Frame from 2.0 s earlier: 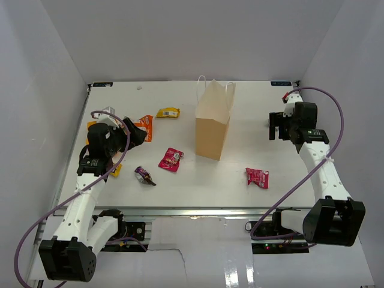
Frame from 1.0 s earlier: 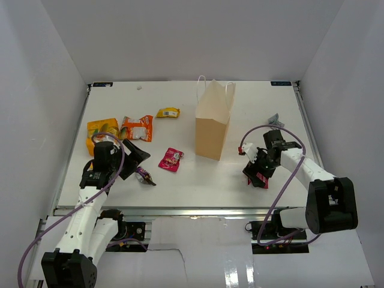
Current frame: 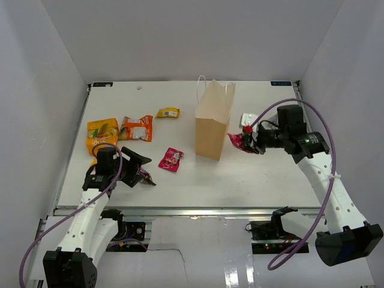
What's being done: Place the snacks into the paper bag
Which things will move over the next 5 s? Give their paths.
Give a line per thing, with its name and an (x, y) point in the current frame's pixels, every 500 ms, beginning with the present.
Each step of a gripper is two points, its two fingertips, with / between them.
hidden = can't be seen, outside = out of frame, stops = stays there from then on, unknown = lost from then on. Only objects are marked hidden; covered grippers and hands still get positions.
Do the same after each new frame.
red snack packet: (241, 143) (213, 97) (211, 89) hidden hidden hidden hidden hidden hidden hidden hidden
purple candy packet: (145, 176) (145, 176) (145, 176) (145, 174) (144, 171) (152, 129) (187, 94) hidden hidden hidden hidden
robot's left gripper: (143, 175)/(150, 160) (144, 177)/(151, 162) (144, 180)/(150, 164) (143, 179)/(148, 167) (145, 178)/(147, 174) (150, 129)/(151, 128) (199, 86)/(201, 86) (210, 94)/(220, 94) (210, 87)/(221, 89) (190, 98)/(207, 102) (175, 120)/(191, 121)
robot's right gripper: (237, 146)/(238, 141) (205, 98)/(207, 95) (206, 95)/(215, 86) (205, 110)/(215, 90) (224, 120)/(237, 101) (250, 117)/(267, 102) (259, 123)/(277, 115) (266, 126)/(284, 123) (272, 120)/(291, 121) (267, 127)/(282, 122) (268, 130)/(278, 125)

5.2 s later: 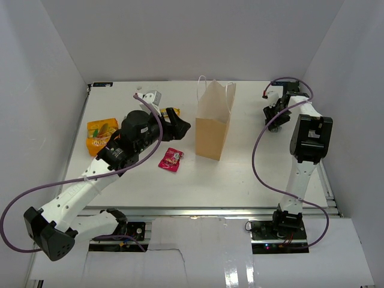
small silver packet: (274, 124) (268, 122) (248, 87) (215, 68) (211, 79) hidden hidden hidden hidden hidden hidden
red snack packet: (171, 160) (171, 160) (171, 160) (171, 160) (171, 160) (171, 160) (171, 159) (170, 159) (169, 159) (188, 126) (205, 104)
robot's left gripper: (174, 124)/(190, 124) (167, 140)/(183, 139) (166, 151)/(181, 149) (163, 159)/(179, 156) (159, 164)/(175, 160) (160, 164)/(177, 163) (167, 159)/(182, 162) (171, 157)/(175, 158) (170, 159)/(173, 159) (188, 125)/(191, 126) (209, 102)/(212, 103)
robot's right gripper: (270, 129)/(276, 126) (268, 125)/(270, 124) (251, 82)/(254, 78) (211, 75)/(213, 70) (208, 90)/(215, 79) (213, 87)/(224, 71) (249, 112)/(262, 100) (253, 120)/(267, 109) (256, 123)/(270, 113) (257, 126)/(270, 117) (256, 132)/(269, 123)

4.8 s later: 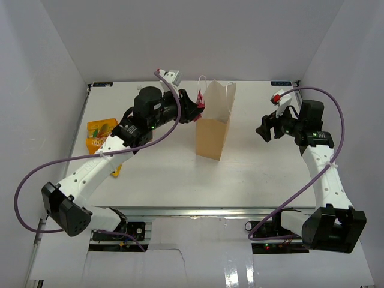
red snack packet: (199, 106) (212, 101) (218, 120) (217, 124) (217, 124) (217, 124) (217, 124) (217, 124) (217, 124) (217, 123) (215, 120)
yellow snack packet with white label: hidden (169, 113) (169, 113) (169, 113) (169, 113) (169, 113) (170, 113) (170, 105) (185, 78) (203, 69) hidden
robot's left gripper: (199, 108)/(203, 108) (213, 103)/(217, 104) (214, 95)/(225, 96) (172, 88)/(180, 84) (159, 113)/(164, 101) (163, 118)/(166, 104) (165, 116)/(167, 111) (166, 106)/(167, 103) (171, 67)/(173, 65) (207, 72)/(210, 72) (214, 84)/(224, 86)
robot's right gripper: (256, 130)/(270, 120) (256, 132)/(269, 123) (256, 135)/(269, 126) (257, 137)/(270, 129) (255, 139)/(268, 130) (255, 138)/(269, 130) (256, 138)/(269, 130) (256, 138)/(269, 130) (255, 137)/(268, 130) (255, 137)/(268, 129) (253, 137)/(263, 125)

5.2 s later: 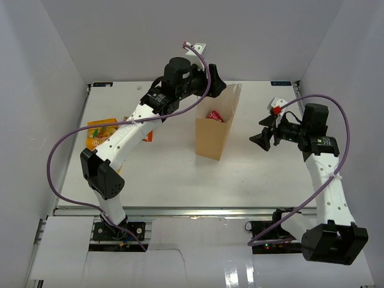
yellow M&M's packet: (106, 167) (106, 167) (106, 167) (106, 167) (106, 166) (112, 161) (134, 154) (154, 155) (158, 156) (160, 156) (178, 146)
robot's left gripper: (211, 82)/(226, 85) (155, 100)/(175, 100) (117, 153)/(130, 138) (112, 178)/(117, 162) (112, 176)/(116, 168) (117, 168)/(117, 168) (140, 158)/(140, 158) (160, 163)/(160, 162) (163, 165)/(163, 164) (161, 160)/(164, 157) (146, 138)/(157, 132)
robot's right gripper: (249, 138)/(258, 123) (213, 175)/(209, 155) (191, 167)/(189, 149) (189, 165)/(189, 146) (193, 164)/(194, 145) (194, 164)/(194, 144) (191, 174)/(186, 151) (170, 169)/(161, 150) (162, 164)/(157, 154) (161, 161)/(160, 158) (171, 148)/(170, 144)

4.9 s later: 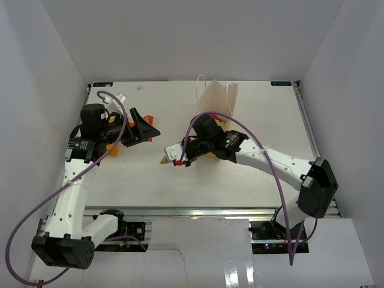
yellow M&M's packet: (172, 157) (200, 106) (212, 93) hidden hidden hidden hidden hidden hidden hidden hidden
orange candy bag: (136, 128) (136, 128) (136, 128) (136, 128) (136, 128) (143, 127) (157, 129) hidden hidden (158, 151) (192, 83)
robot's left gripper: (148, 137)/(159, 132) (137, 131)/(152, 125) (131, 133)/(147, 125) (132, 138)/(142, 124) (138, 139)/(140, 135) (143, 135)/(144, 135) (152, 127)/(152, 127) (156, 142)/(156, 141) (156, 146)/(157, 146) (141, 126)/(151, 121) (119, 132)/(134, 122)
robot's right gripper: (170, 158)/(169, 155) (205, 91)/(207, 87) (213, 98)/(219, 90) (214, 103)/(226, 84) (223, 108)/(234, 90) (218, 124)/(223, 101) (193, 155)/(187, 131) (165, 162)/(162, 141) (163, 152)/(163, 147) (167, 152)/(167, 150) (201, 86)/(202, 85)

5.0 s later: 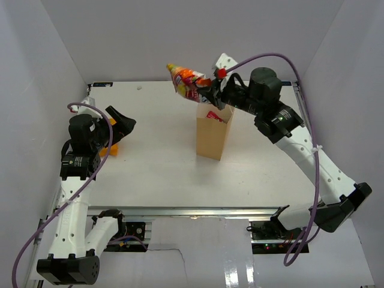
orange candy bag: (190, 83) (217, 74) (222, 79) (221, 93) (219, 121) (218, 127) stops
large yellow mango snack bag: (103, 137) (103, 137) (103, 137) (103, 137) (103, 137) (103, 137) (103, 136) (102, 133) (111, 116) (124, 95) (150, 67)
robot's left gripper: (119, 131)/(134, 121) (118, 136)/(133, 125) (119, 141)/(134, 130) (119, 143)/(134, 131) (119, 143)/(134, 132) (110, 163)/(118, 145) (102, 159)/(105, 141) (103, 142)/(103, 139) (104, 130)/(104, 130) (122, 102)/(122, 102) (148, 74)/(148, 74)
robot's right gripper: (197, 89)/(198, 88) (222, 79)/(223, 79) (226, 81)/(227, 81) (223, 88)/(226, 87) (218, 91)/(231, 89) (198, 119)/(211, 99) (211, 134)/(221, 112) (214, 136)/(222, 113) (219, 131)/(230, 109) (237, 111)/(254, 95) (244, 107)/(263, 94)

